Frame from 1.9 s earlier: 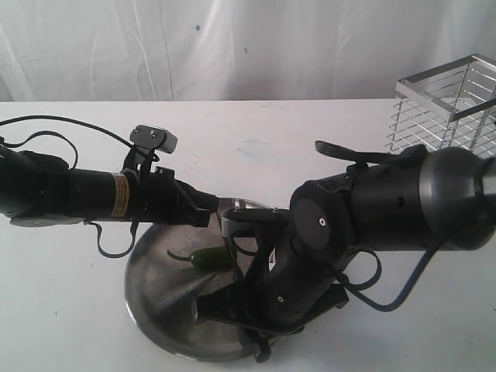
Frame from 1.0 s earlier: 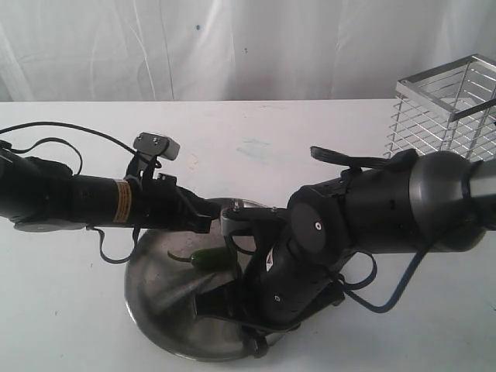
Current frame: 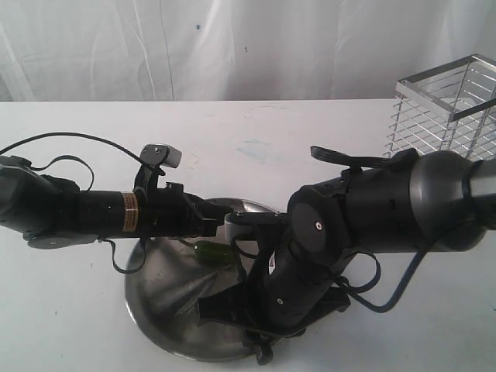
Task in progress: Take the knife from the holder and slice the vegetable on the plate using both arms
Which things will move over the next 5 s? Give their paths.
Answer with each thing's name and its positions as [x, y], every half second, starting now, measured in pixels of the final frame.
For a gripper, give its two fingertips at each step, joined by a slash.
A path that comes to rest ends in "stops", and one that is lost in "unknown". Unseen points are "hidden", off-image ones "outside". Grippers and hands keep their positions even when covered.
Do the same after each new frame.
black knife: [246, 296] [245, 293] [237, 300] [235, 295] [234, 295] [233, 295] [236, 296] [247, 298] [258, 290] stops
green cucumber with stem: [218, 253] [218, 252] [218, 251] [218, 248] [218, 249] [217, 250] [217, 253] [219, 255] [230, 253] stops
robot's left gripper: [234, 214]/[235, 214] [246, 198]/[247, 199] [206, 184]/[208, 184] [234, 192]/[235, 192] [243, 213]/[244, 213] [242, 220]/[243, 220] [232, 233]/[234, 233] [232, 231]/[233, 231] [237, 231]/[238, 231] [237, 222]/[238, 222] [243, 231]/[245, 231]
robot's right gripper: [243, 342]/[258, 341] [241, 337]/[257, 336] [226, 346]/[242, 348] [222, 339]/[238, 342] [222, 340]/[238, 342] [221, 339]/[237, 342] [220, 340]/[236, 343] [249, 346]/[265, 344] [262, 337]/[278, 335] stops

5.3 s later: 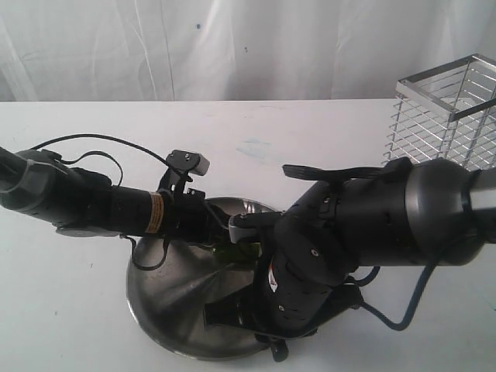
black knife: [259, 291] [259, 291] [268, 291] [277, 299] [280, 304] [281, 305] [283, 293] [285, 282] [274, 281] [261, 288] [249, 294]
round steel plate: [219, 279] [219, 279] [219, 279] [219, 280] [219, 282] [219, 282] [215, 277] [212, 272] [208, 272] [201, 273] [193, 273]
green cucumber with stem: [235, 253] [236, 253] [238, 254] [243, 261] [244, 265] [245, 267] [250, 255] [254, 244] [243, 247] [231, 251] [219, 256]
robot's left gripper: [245, 228]/[246, 229] [252, 224]/[254, 224] [247, 235]/[249, 235] [252, 235]/[253, 235] [256, 241]/[258, 241] [255, 244]/[257, 244] [252, 242]/[254, 242] [220, 167]/[221, 166] [210, 152]/[212, 152] [194, 134]/[195, 133] [193, 142]/[194, 142]
robot's right gripper: [262, 337]/[278, 335] [262, 337]/[278, 335] [272, 338]/[288, 335] [285, 340]/[301, 336] [289, 352]/[305, 349] [294, 360]/[310, 355] [293, 352]/[309, 347] [295, 329]/[309, 325] [273, 334]/[287, 330] [246, 342]/[260, 340] [241, 342]/[255, 339]

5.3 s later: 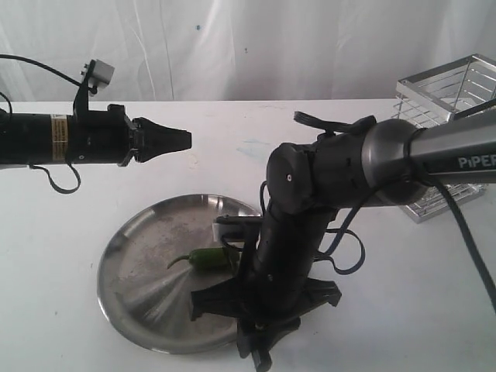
black knife: [241, 298] [231, 296] [232, 297] [236, 300] [246, 306] [267, 300] [253, 304] [235, 305] [226, 300] stops
green cucumber with stem: [212, 258] [204, 257] [205, 259] [206, 263] [208, 267] [229, 249] [215, 258] [198, 263] [195, 262] [194, 263] [193, 266]
robot's left gripper: [194, 142]/[195, 141] [219, 181]/[221, 181] [226, 218]/[228, 218] [230, 242]/[232, 242] [233, 251]/[235, 251] [213, 203]/[215, 202] [228, 193]/[229, 192] [225, 198]/[227, 198] [220, 202]/[221, 201] [224, 209]/[226, 209] [227, 223]/[229, 223]
robot's right gripper: [242, 356]/[257, 354] [228, 357]/[243, 355] [232, 356]/[248, 353] [237, 357]/[252, 355] outside [280, 364]/[295, 361] outside outside outside/[244, 370] stops

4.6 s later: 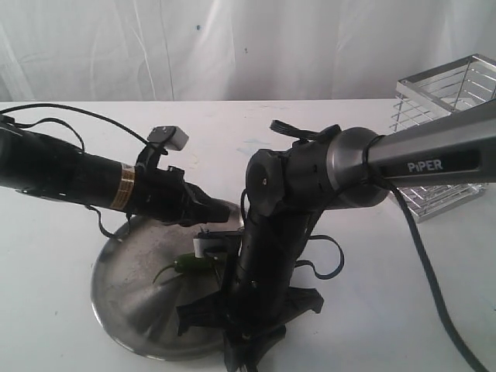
black knife: [224, 299] [223, 300] [226, 301] [231, 301] [240, 296] [246, 296] [241, 302] [237, 304] stops
green cucumber with stem: [194, 263] [192, 268] [192, 269] [192, 268] [200, 262] [206, 257] [201, 260] [195, 266] [195, 266] [194, 266] [187, 270]
robot's left gripper: [230, 215]/[231, 215] [227, 230]/[229, 231] [231, 248]/[232, 248] [230, 249]/[232, 249] [228, 240]/[229, 240] [226, 224]/[227, 224] [228, 223]/[229, 223] [213, 240]/[214, 240] [214, 241]/[215, 241] [209, 239]/[211, 239] [207, 234]/[209, 234]
robot's right gripper: outside/[243, 370] outside/[242, 370] [224, 370]/[239, 367] [244, 360]/[259, 356] [257, 353]/[273, 347] [261, 348]/[275, 343] [251, 370]/[266, 366] [248, 369]/[263, 364] [252, 366]/[267, 361] [250, 369]/[264, 364] [257, 367]/[271, 360]

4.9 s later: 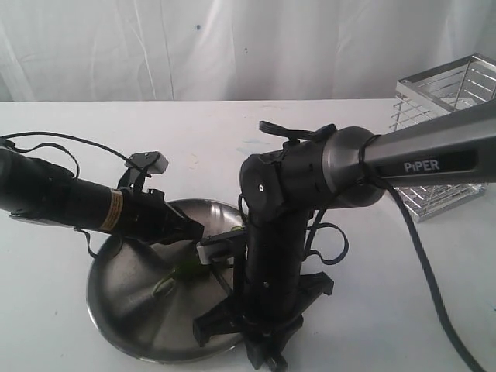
black knife: [236, 304] [225, 316] [228, 316] [229, 316] [234, 316] [244, 314] [244, 309] [210, 319] [215, 317] [219, 315] [219, 315]
round steel plate: [181, 281] [180, 282] [180, 282] [180, 282] [180, 282] [179, 284] [174, 292] stops
green cucumber with stem: [190, 268] [174, 277] [182, 277] [184, 277] [185, 277] [189, 275] [194, 274] [167, 287] [173, 285] [179, 283] [179, 281]
cucumber end piece: [238, 232] [236, 233] [236, 233] [236, 233] [236, 233] [234, 234] [223, 235] stops
robot's left gripper: [204, 237]/[206, 237] [199, 183]/[201, 183] [170, 184]/[172, 184] [199, 223]/[201, 223] [216, 258]/[217, 258] [224, 258]/[226, 258] [220, 215]/[222, 215] [171, 197]/[173, 197] [174, 215]/[176, 214] [192, 223]/[194, 223] [199, 243]/[201, 243]
robot's right gripper: [257, 366]/[271, 359] outside outside outside outside outside/[281, 367] outside outside outside outside outside

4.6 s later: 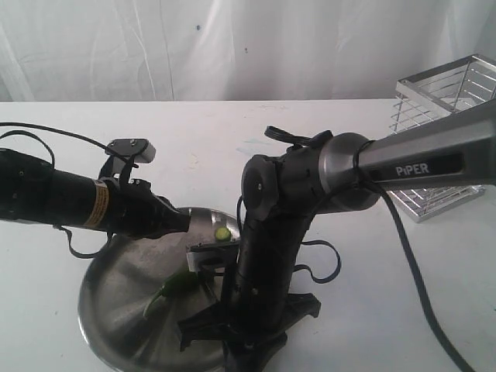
black knife: [220, 315] [219, 315] [219, 315] [244, 312] [269, 308] [263, 300] [252, 289] [235, 275] stops
round steel plate: [174, 292] [174, 291] [174, 290] [175, 290] [175, 291] [176, 291] [172, 289] [162, 283] stops
green cucumber with stem: [180, 283] [179, 281] [179, 279] [182, 291] [184, 304] [190, 311] [189, 312] [175, 299] [172, 296] stops
cucumber end piece: [223, 234] [223, 233] [222, 232] [223, 232] [223, 233] [319, 216] [389, 204] stops
robot's left gripper: [190, 224]/[192, 224] [203, 241]/[205, 241] [200, 250]/[202, 250] [207, 273]/[209, 273] [221, 289]/[223, 288] [186, 190]/[188, 190] [162, 193]/[164, 192] [121, 170]/[123, 170] outside outside outside
robot's right gripper: outside outside outside outside outside/[301, 370] [286, 365]/[300, 359] [261, 341]/[275, 333] [267, 251]/[283, 241] outside outside outside

